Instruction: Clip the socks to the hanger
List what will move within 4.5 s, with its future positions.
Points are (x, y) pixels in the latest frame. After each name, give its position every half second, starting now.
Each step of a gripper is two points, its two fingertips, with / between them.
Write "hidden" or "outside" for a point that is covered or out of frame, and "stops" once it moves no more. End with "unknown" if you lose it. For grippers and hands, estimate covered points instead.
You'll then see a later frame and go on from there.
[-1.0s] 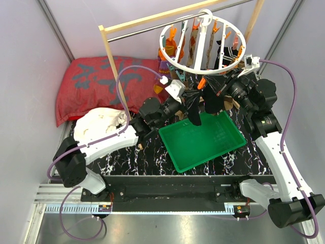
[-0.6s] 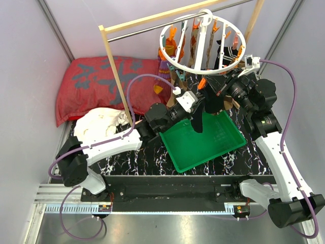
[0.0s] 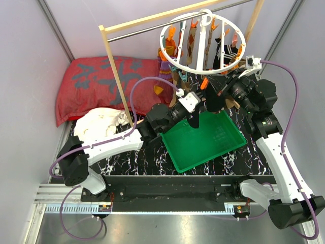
black sock: (194, 111) (195, 111) (196, 110) (197, 109) (199, 105) (200, 102) (198, 102) (198, 99) (195, 102) (197, 100)
left gripper: (202, 93)/(204, 97) (201, 92)/(203, 96) (202, 92)/(204, 96) (204, 91)/(206, 95) (205, 88)/(207, 92) (202, 89)/(202, 97) (186, 104)/(177, 122) (139, 128)/(141, 143) (131, 128)/(125, 146) (131, 128)/(125, 146)
right gripper: (207, 77)/(211, 84) (209, 76)/(212, 84) (209, 76)/(212, 84) (207, 76)/(211, 85) (206, 78)/(212, 90) (210, 83)/(217, 101) (229, 102)/(232, 123) (245, 123)/(240, 143) stops

